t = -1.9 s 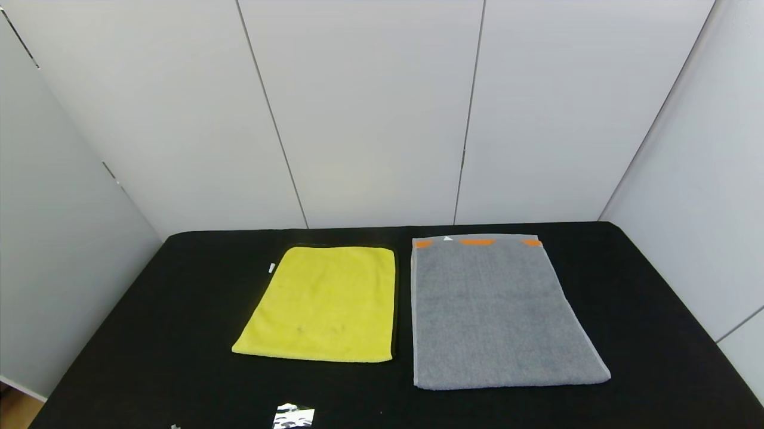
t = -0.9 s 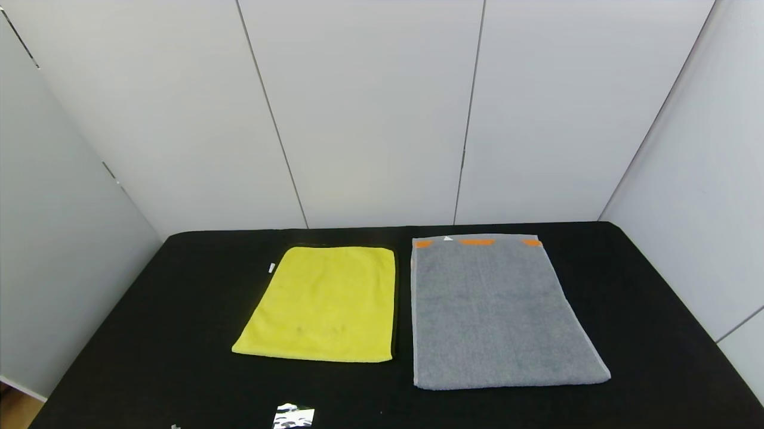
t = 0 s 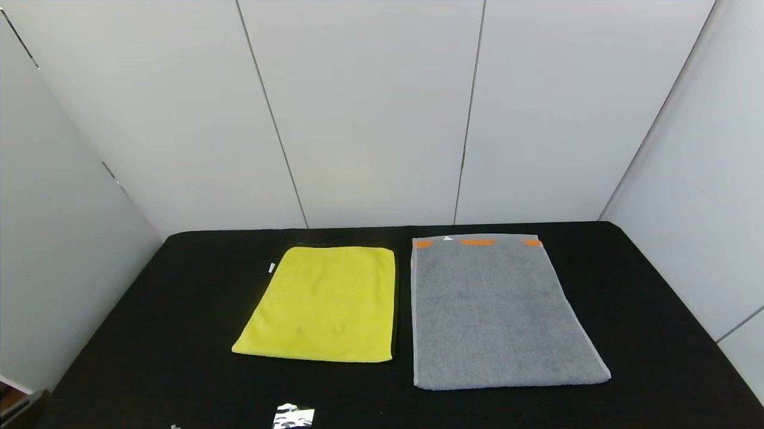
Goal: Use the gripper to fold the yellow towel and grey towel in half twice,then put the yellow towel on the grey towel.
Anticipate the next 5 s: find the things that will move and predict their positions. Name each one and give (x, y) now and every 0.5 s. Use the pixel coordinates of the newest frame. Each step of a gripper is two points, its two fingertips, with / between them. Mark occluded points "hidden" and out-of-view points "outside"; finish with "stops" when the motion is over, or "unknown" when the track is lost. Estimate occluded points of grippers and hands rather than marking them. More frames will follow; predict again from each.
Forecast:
robot's left gripper: outside/(40, 398) (96, 267)/(171, 304) (255, 257)/(314, 299) (337, 289)/(387, 338) (366, 320)/(410, 375) (377, 334)/(417, 391) (386, 346)/(424, 403) (390, 350)/(427, 405) (396, 351)/(433, 401) (403, 351)/(441, 397) (407, 353)/(444, 400)
robot's right gripper: outside outside (701, 279)/outside (660, 306)/(725, 295) (631, 333)/(685, 320) (619, 352)/(668, 334) (608, 363)/(655, 345) (598, 374)/(642, 355) (589, 375)/(632, 356) stops

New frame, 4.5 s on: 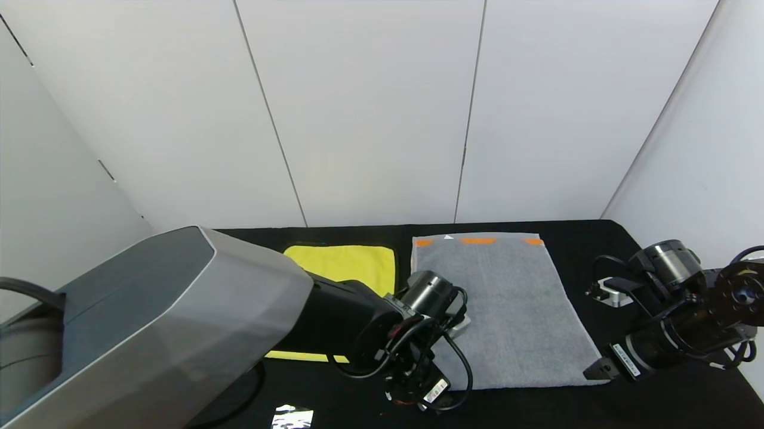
robot's left gripper: (403, 351)/(441, 397) (407, 353)/(444, 400) (412, 362)/(436, 392) (421, 373)/(423, 376) (419, 372)/(422, 375) (419, 369)/(422, 371) (419, 367)/(422, 370) (419, 367)/(422, 370) (419, 367)/(422, 370) (419, 367)/(422, 370) (410, 377)/(413, 380)
robot's right gripper: (588, 375)/(631, 356) (588, 374)/(631, 355) (588, 373)/(632, 355) (588, 373)/(631, 355) (587, 374)/(630, 356) (579, 383)/(619, 361) (576, 388)/(615, 366) (577, 387)/(608, 370) (591, 378)/(594, 377) (593, 376)/(595, 375) (603, 385)/(606, 383)

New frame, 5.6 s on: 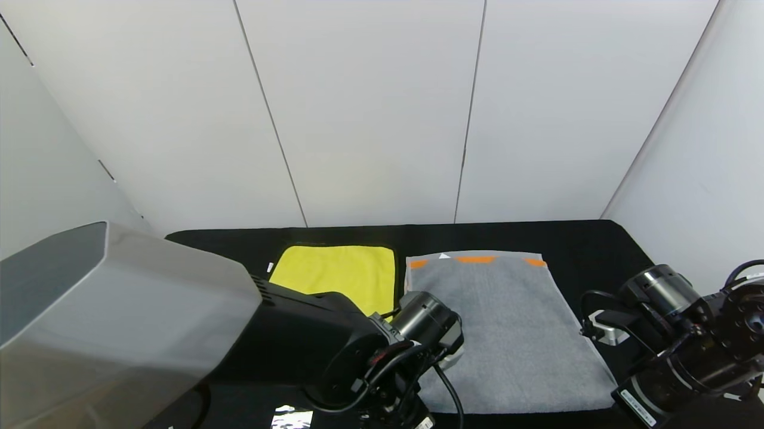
grey towel with orange stripe: (500, 338) (497, 327) (495, 316) (491, 310) (489, 306) (487, 302) stops
robot's left gripper: (399, 403)/(402, 407) (397, 404)/(400, 408) (400, 355)/(403, 358) (408, 319)/(411, 321) (408, 307)/(411, 309) (407, 300)/(410, 302) (410, 293)/(413, 295) (406, 291)/(417, 296) (396, 284)/(428, 298) (391, 284)/(430, 302) (386, 283)/(429, 303)
robot's right gripper: (622, 411)/(625, 409) (625, 412)/(628, 410) (610, 366)/(614, 365) (587, 332)/(591, 331) (574, 306)/(577, 305) (563, 293)/(566, 293) (558, 290)/(561, 290) (546, 287)/(557, 287) (535, 288)/(566, 289) (531, 290)/(570, 292) (532, 303)/(577, 311)

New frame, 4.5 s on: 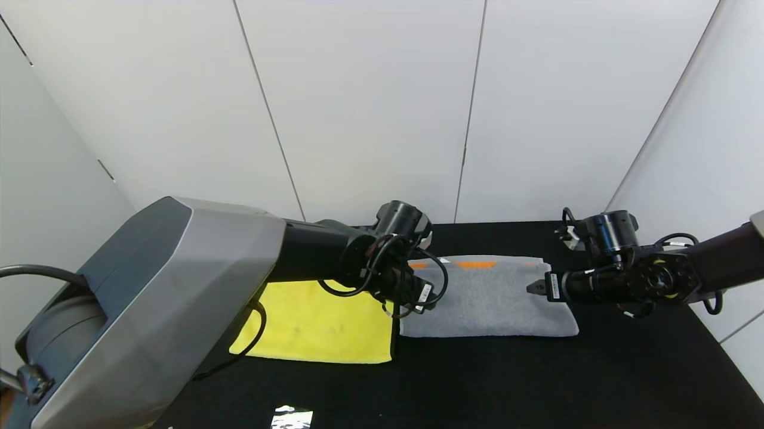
grey towel with orange stripe: (485, 298) (485, 298) (485, 298) (485, 298) (485, 298) (484, 298) (483, 298) (493, 301) (497, 302) stops
robot's left gripper: (390, 284)/(430, 303) (385, 282)/(429, 303) (382, 281)/(427, 302) (379, 281)/(425, 302) (378, 281)/(423, 302) (376, 282)/(421, 303) (375, 283)/(420, 303) (372, 280)/(418, 301) (367, 275)/(413, 295) (355, 271)/(402, 290) (342, 266)/(389, 284)
robot's right gripper: (531, 292)/(571, 293) (532, 303)/(578, 312) (536, 313)/(586, 325) (534, 317)/(583, 331) (529, 318)/(579, 331) (541, 321)/(565, 327) (551, 323)/(556, 324) (567, 323)/(572, 324) (583, 319)/(589, 320) (589, 310)/(595, 310) (560, 297)/(565, 297)

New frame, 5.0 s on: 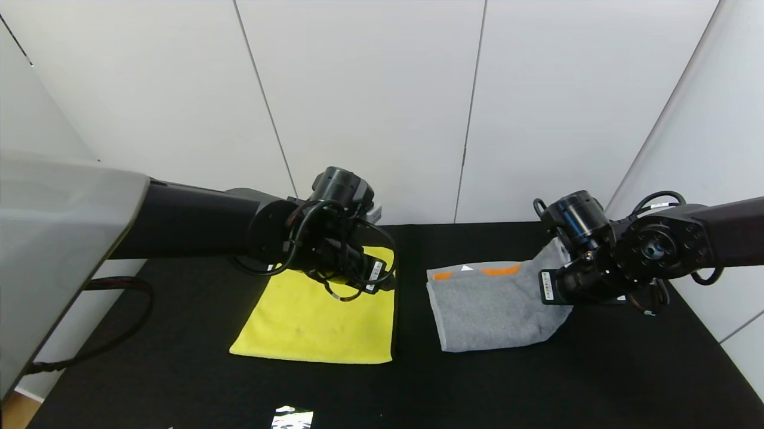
grey towel with orange stripe: (500, 302) (489, 303) (479, 305) (476, 306) stops
robot's left gripper: (342, 266)/(389, 284) (335, 267)/(383, 285) (325, 268)/(374, 286) (323, 269)/(372, 287) (323, 269)/(372, 287) (323, 270)/(372, 287) (323, 269)/(372, 287) (322, 270)/(372, 288) (323, 271)/(372, 289) (323, 272)/(372, 290) (296, 268)/(344, 288)
robot's right gripper: (560, 297)/(565, 297) (519, 290)/(524, 289) (488, 300)/(493, 299) (475, 314)/(480, 313) (469, 320)/(474, 319) (457, 332)/(481, 325) (440, 332)/(481, 321) (446, 320)/(494, 310) (469, 315)/(519, 309) (475, 313)/(526, 310) (465, 312)/(517, 303)

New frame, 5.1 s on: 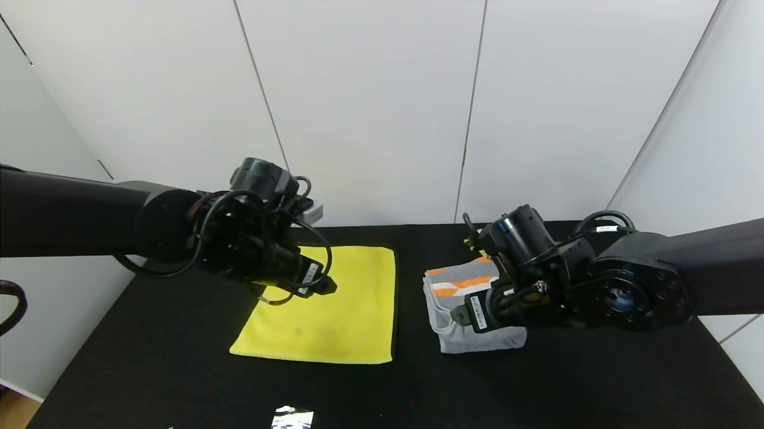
robot's left gripper: (280, 266)/(328, 287) (237, 275)/(281, 302) (212, 291)/(252, 322) (213, 313)/(246, 347) (223, 326)/(251, 362) (230, 332)/(255, 369) stops
robot's right gripper: (456, 315)/(508, 301) (424, 326)/(472, 298) (388, 336)/(435, 302) (364, 362)/(409, 324) (355, 382)/(399, 341) (354, 386)/(397, 346) (362, 379)/(404, 341) stops

